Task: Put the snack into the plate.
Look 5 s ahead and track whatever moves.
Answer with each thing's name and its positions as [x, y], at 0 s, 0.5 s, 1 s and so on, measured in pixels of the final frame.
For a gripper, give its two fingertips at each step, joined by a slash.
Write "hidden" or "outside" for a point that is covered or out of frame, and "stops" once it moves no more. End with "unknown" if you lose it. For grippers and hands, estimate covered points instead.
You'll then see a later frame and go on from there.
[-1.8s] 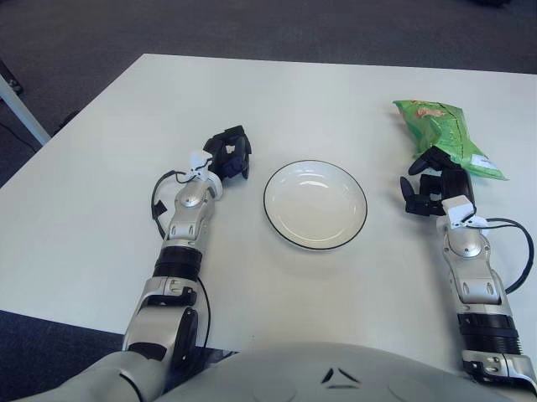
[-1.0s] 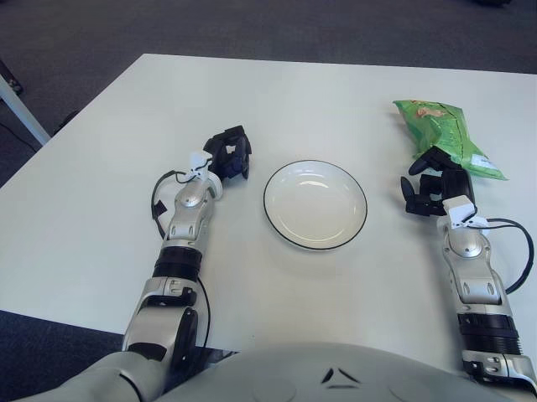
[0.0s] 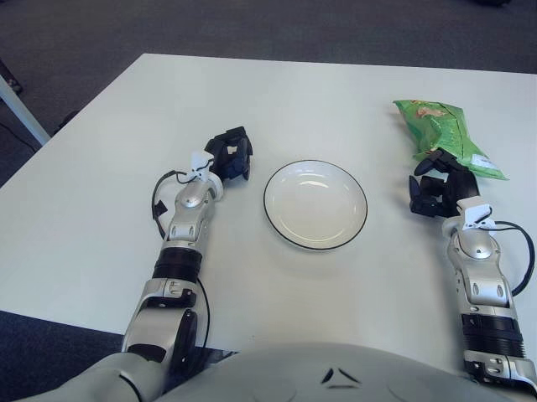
right gripper: [411, 177]/[415, 173] [424, 175]/[428, 172] [447, 156]/[452, 151] [470, 138]/[477, 131] [480, 127]/[493, 115] [475, 123]/[497, 103] [468, 112]/[491, 90] [464, 106]/[479, 82] [461, 103]/[469, 80] [453, 106]/[458, 83] [440, 116]/[441, 94]

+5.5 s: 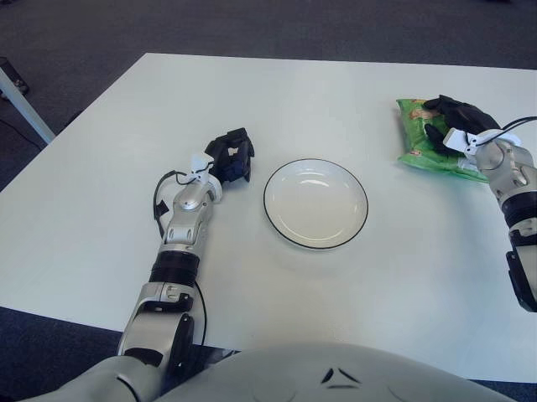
green snack bag: [441, 138] [441, 139] [442, 139] [443, 140] [451, 141] [452, 140] [454, 140] [454, 138] [450, 131] [441, 118] [436, 110]
right gripper: [426, 126]/[424, 105] [426, 127]/[426, 105] [425, 129]/[427, 106] [424, 131]/[428, 106] [428, 132]/[441, 108] [431, 131]/[443, 108] [433, 130]/[444, 107] [433, 128]/[444, 105] [430, 118]/[443, 94] [424, 103]/[439, 75] [421, 98]/[435, 67]

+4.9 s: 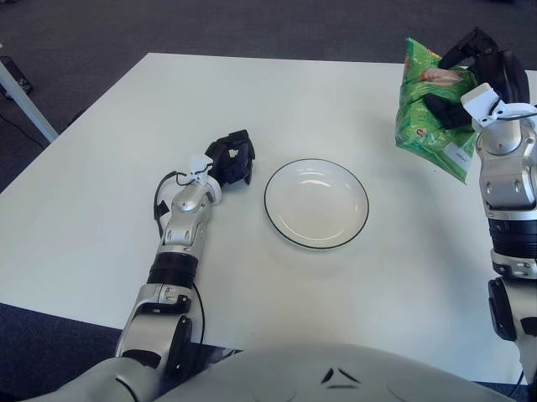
green snack bag: [440, 110] [420, 111] [400, 113] [381, 118] [360, 124] [342, 143] [340, 168] [341, 185] [343, 203] stops
white plate with dark rim: [316, 204] [316, 204] [316, 204] [316, 204] [316, 204] [317, 204] [319, 204] [321, 210] [327, 224] [330, 229] [330, 229]
right gripper: [425, 97]/[440, 66] [407, 102]/[419, 70] [388, 106]/[398, 73] [371, 114]/[375, 84] [353, 122]/[353, 97] [338, 135]/[335, 114] [328, 152]/[322, 132] [323, 167]/[315, 148] [321, 182]/[311, 165] [320, 185]/[310, 168] [318, 179]/[309, 163]

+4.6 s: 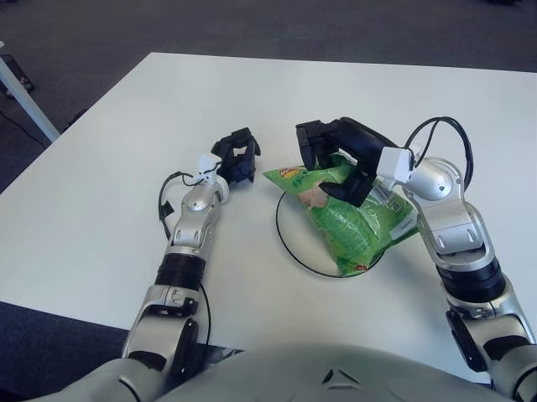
right gripper: [320, 185]/[310, 168] [317, 178]/[308, 162] [313, 167]/[302, 150] [332, 154]/[297, 121] [368, 123]/[308, 90] [404, 81]/[327, 64] [434, 69]/[356, 60] [462, 66]/[387, 62] [476, 93]/[417, 80] [475, 122]/[439, 104] [457, 142]/[452, 133]

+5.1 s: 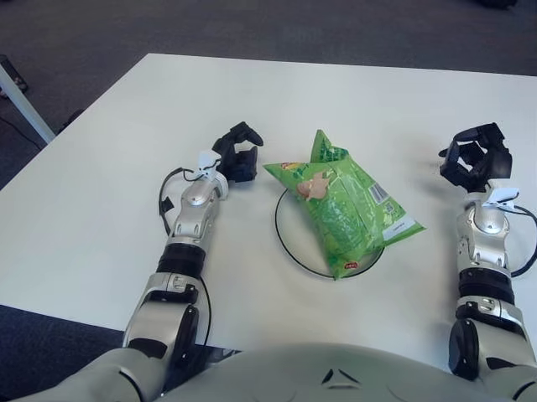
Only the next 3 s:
right gripper: [454, 146]/[455, 138] [445, 151]/[449, 144] [437, 155]/[443, 150] [429, 159]/[438, 154] stops

